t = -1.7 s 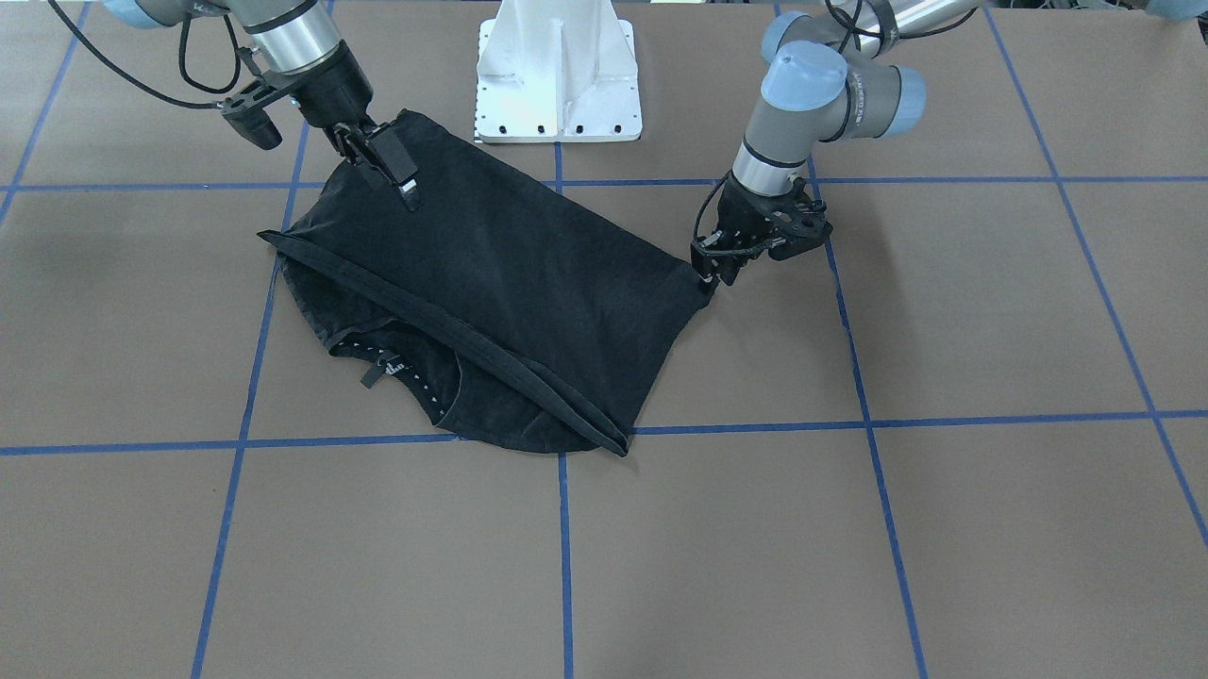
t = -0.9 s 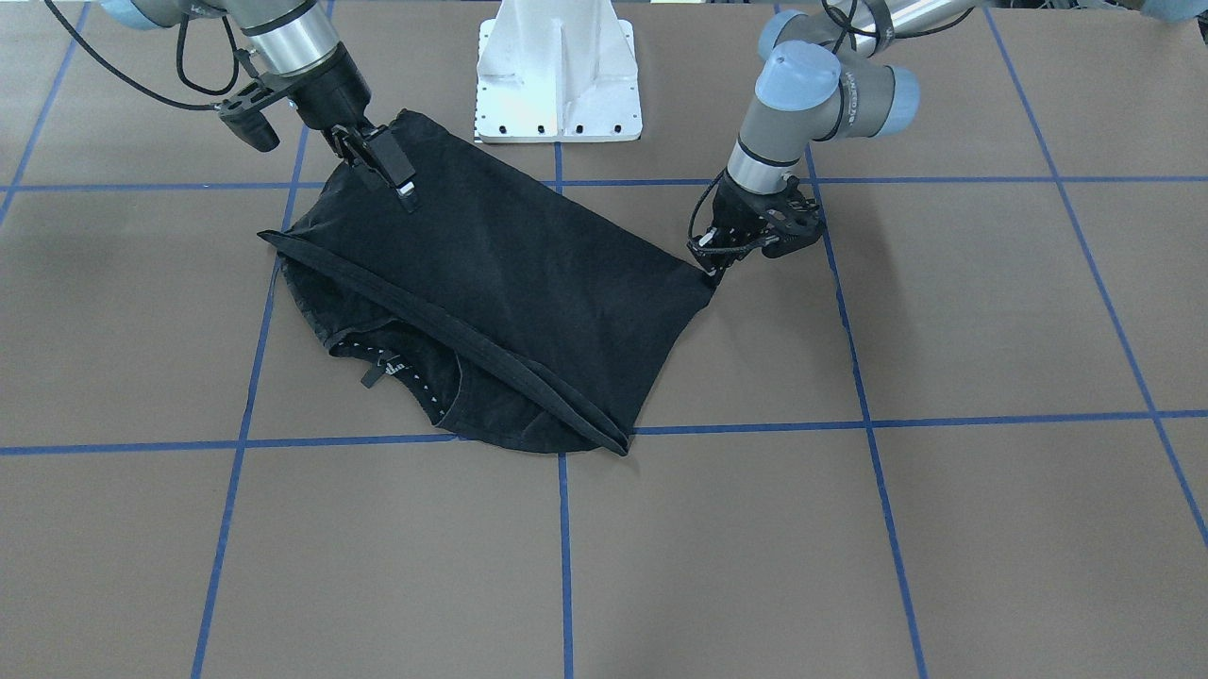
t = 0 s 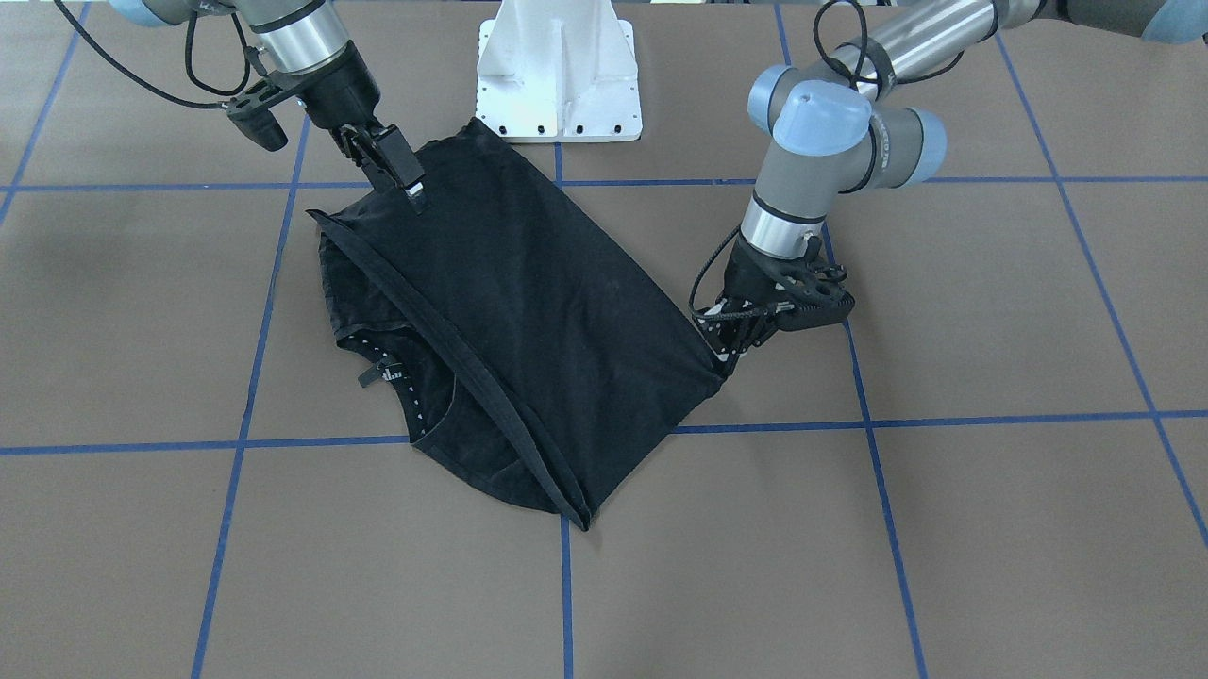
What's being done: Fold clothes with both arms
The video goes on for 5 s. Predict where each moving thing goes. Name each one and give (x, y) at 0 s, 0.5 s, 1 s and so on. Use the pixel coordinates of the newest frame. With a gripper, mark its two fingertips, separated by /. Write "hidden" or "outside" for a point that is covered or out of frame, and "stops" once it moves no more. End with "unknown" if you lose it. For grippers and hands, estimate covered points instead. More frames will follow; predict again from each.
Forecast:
black T-shirt: (508, 324) (525, 371) (542, 417) (551, 443) stops
robot's left gripper: (721, 376)/(720, 376) (703, 561)/(702, 561) (696, 626)/(691, 628) (765, 547)/(711, 550) (808, 448)/(759, 443) (850, 369)/(805, 360) stops
robot's right gripper: (424, 212)/(389, 192) (424, 214)/(389, 194) (439, 228)/(402, 208) (472, 231)/(427, 216) (497, 211)/(439, 221) (484, 224)/(455, 238) (478, 232)/(456, 244) (472, 238)/(454, 247) (466, 242)/(456, 247) (458, 247)/(457, 247) (427, 243)/(426, 243)

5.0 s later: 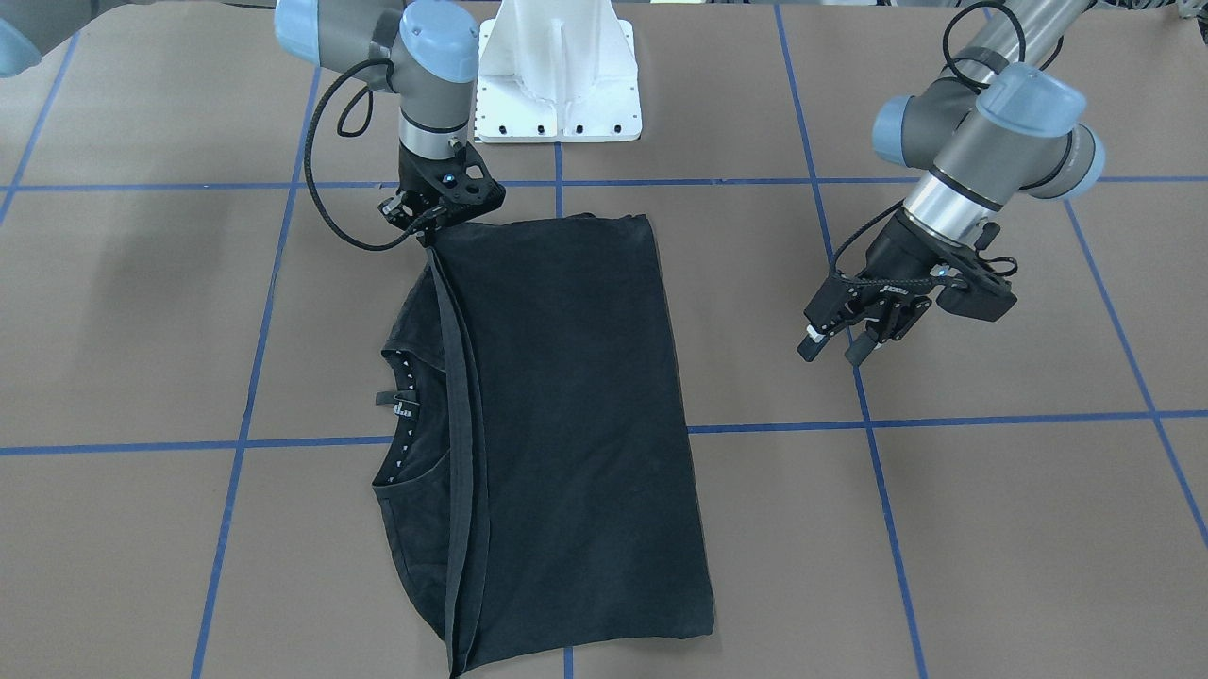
robot's right gripper: (427, 243)/(426, 243) (418, 233)/(417, 233) (427, 230)/(405, 236) (461, 227)/(399, 225) (458, 250)/(414, 228) (458, 252)/(420, 227) (455, 255)/(420, 231) (453, 257)/(420, 235) (446, 258)/(424, 243) (435, 254)/(434, 253) (437, 255)/(436, 254)

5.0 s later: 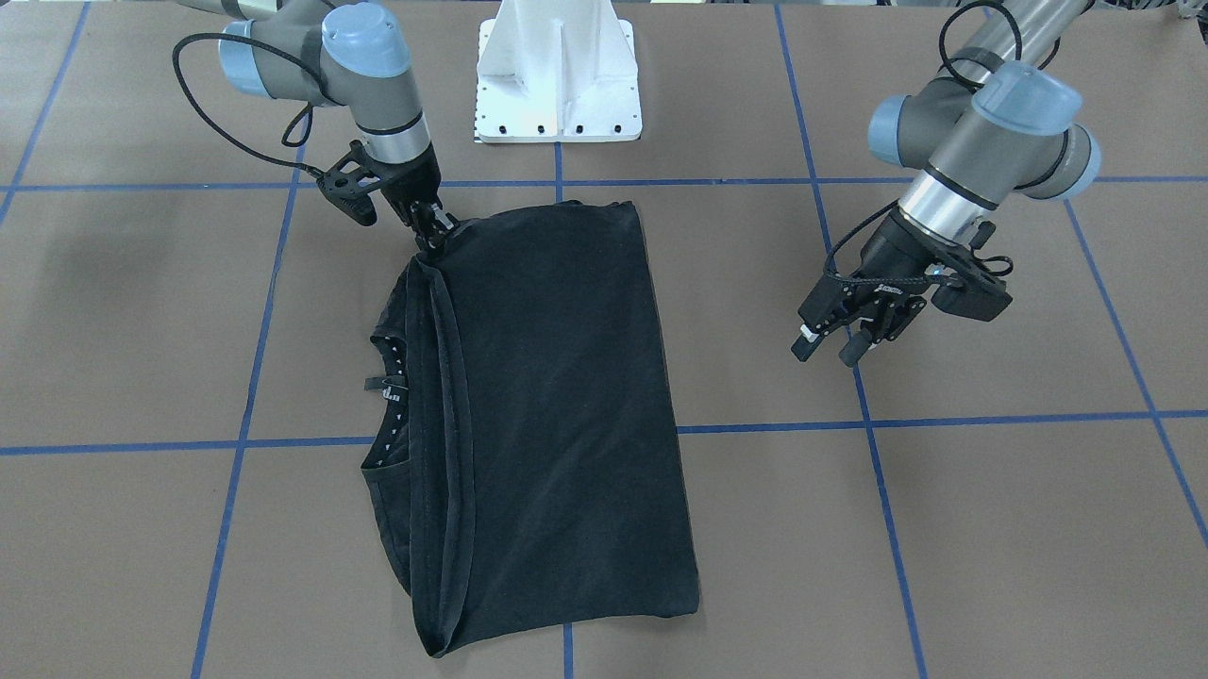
black T-shirt: (534, 422) (534, 422) (534, 422) (531, 418) (527, 414) (527, 413) (527, 413) (527, 413) (526, 409) (521, 392) (516, 375)
robot's left gripper: (842, 364)/(798, 358) (834, 355)/(792, 352) (749, 293)/(720, 294) (689, 248)/(663, 255) (654, 211)/(631, 219) (635, 194)/(613, 202) (625, 197)/(606, 204) (613, 201)/(612, 202) (611, 185)/(610, 185) (610, 146)/(609, 146) (600, 112)/(600, 112)
robot's right gripper: (437, 255)/(435, 254) (438, 245)/(437, 244) (434, 240)/(433, 239) (424, 233)/(422, 232) (422, 231)/(421, 230) (422, 231)/(421, 230) (422, 231)/(421, 230) (423, 231)/(421, 230) (422, 225)/(421, 225) (413, 185)/(411, 184) (404, 159)/(402, 158)

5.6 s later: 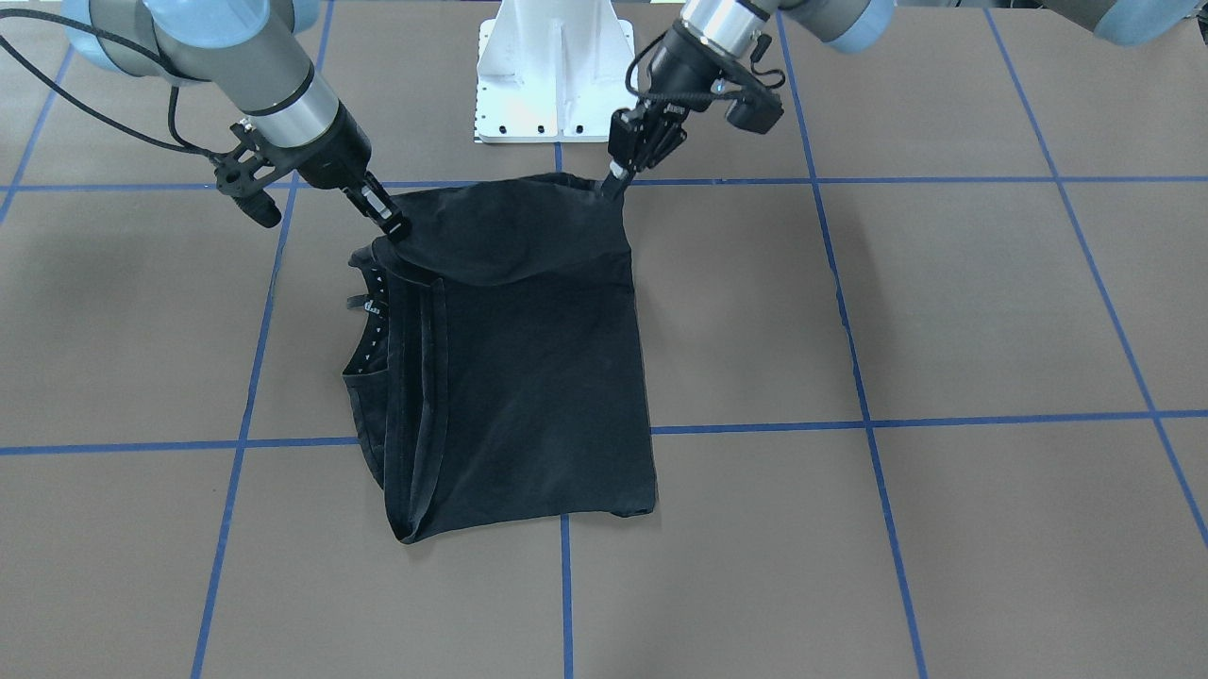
black T-shirt: (510, 356) (510, 378) (511, 399) (510, 419) (502, 433) (494, 447) stops
robot's left gripper: (609, 198)/(608, 198) (628, 289)/(627, 289) (637, 342)/(636, 343) (642, 394)/(641, 394) (660, 480)/(655, 482) (720, 541)/(675, 560) (739, 489)/(694, 500) (774, 445)/(727, 448) (797, 409)/(748, 407) (805, 405)/(756, 404) (818, 406)/(768, 404)
robot's right gripper: (403, 239)/(401, 238) (404, 310)/(403, 308) (406, 373)/(405, 371) (413, 424)/(411, 422) (412, 498)/(410, 495) (388, 583)/(349, 546) (398, 546)/(339, 501) (438, 467)/(405, 451) (450, 484)/(450, 484) (418, 566)/(418, 566) (334, 630)/(334, 630)

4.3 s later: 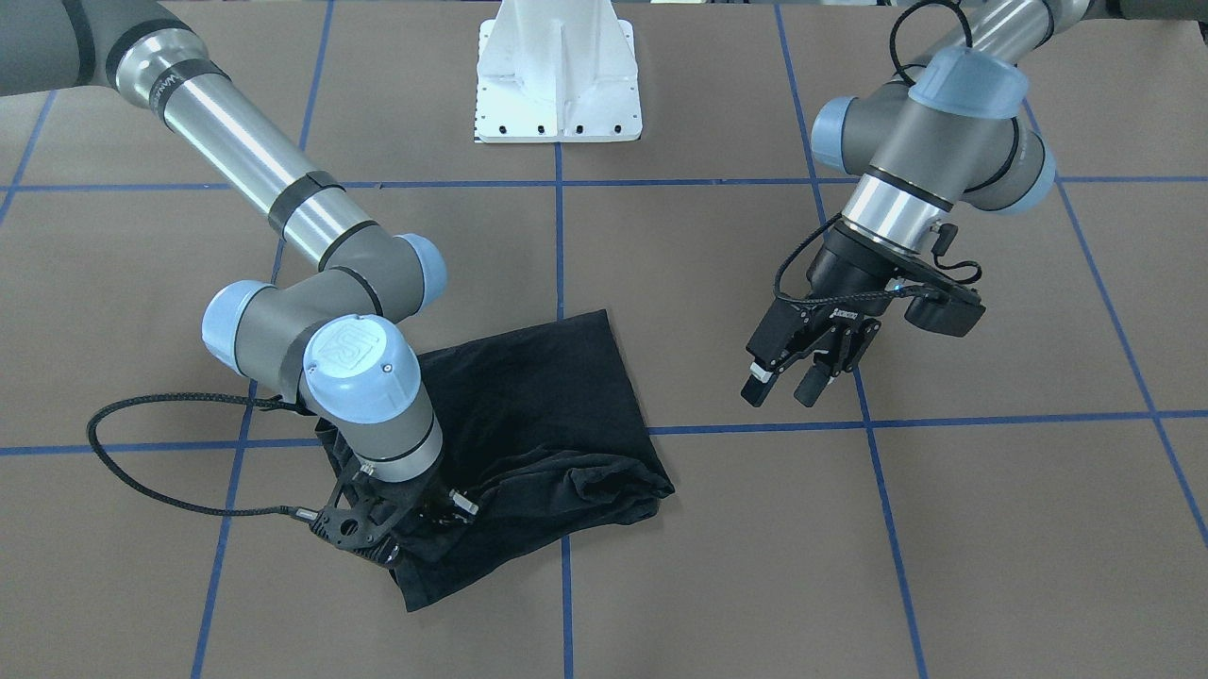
robot's left gripper: (800, 404)/(751, 402) (810, 406)/(762, 406) (835, 406)/(778, 398) (941, 400)/(881, 382) (1023, 342)/(1006, 337) (1167, 302)/(1119, 290) outside/(1195, 257) outside/(1202, 258) outside/(1191, 254) outside/(1186, 239) outside/(1197, 241)
robot's right gripper: (442, 525)/(442, 525) (380, 609)/(380, 609) (219, 613)/(219, 613) outside outside outside outside outside outside outside outside

